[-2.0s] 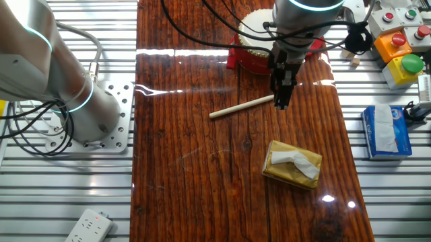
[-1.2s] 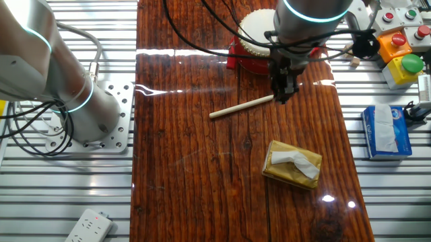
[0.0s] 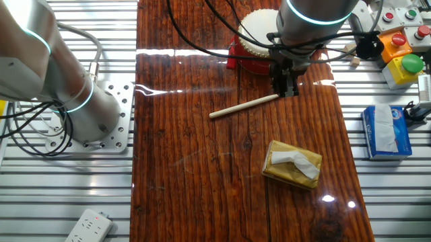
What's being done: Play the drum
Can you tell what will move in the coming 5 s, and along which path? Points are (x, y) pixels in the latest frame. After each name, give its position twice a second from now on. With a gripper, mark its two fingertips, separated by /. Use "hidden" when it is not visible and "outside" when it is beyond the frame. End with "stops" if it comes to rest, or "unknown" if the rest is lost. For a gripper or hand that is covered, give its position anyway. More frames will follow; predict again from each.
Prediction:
gripper: (275, 90)/(275, 90) (274, 90)/(274, 90) (274, 89)/(274, 89) (275, 89)/(275, 89) (274, 92)/(274, 92) (268, 98)/(268, 98) (265, 98)/(265, 99) (261, 95)/(263, 104) (258, 98)/(259, 104) stops

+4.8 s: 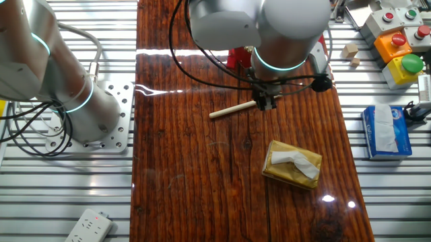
gripper: (258, 97)/(260, 104) (258, 100)/(258, 100) (259, 101)/(259, 101) (259, 101)/(259, 101) (257, 100)/(257, 100) (249, 102)/(249, 103) (241, 101)/(243, 107) (236, 102)/(239, 108) (234, 105)/(237, 111) stops

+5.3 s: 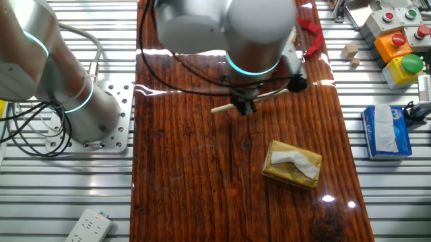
wooden drumstick: (249, 101) (254, 96) (260, 86) (265, 77) (269, 66) (272, 58) (270, 56) (267, 54) (266, 56) stops
gripper: (238, 103)/(240, 107) (241, 99)/(243, 103) (247, 90)/(249, 94) (255, 79)/(257, 82) (261, 65)/(263, 69) (261, 62)/(263, 65) (261, 62)/(264, 65) (260, 65)/(264, 67) (259, 72)/(263, 74) stops

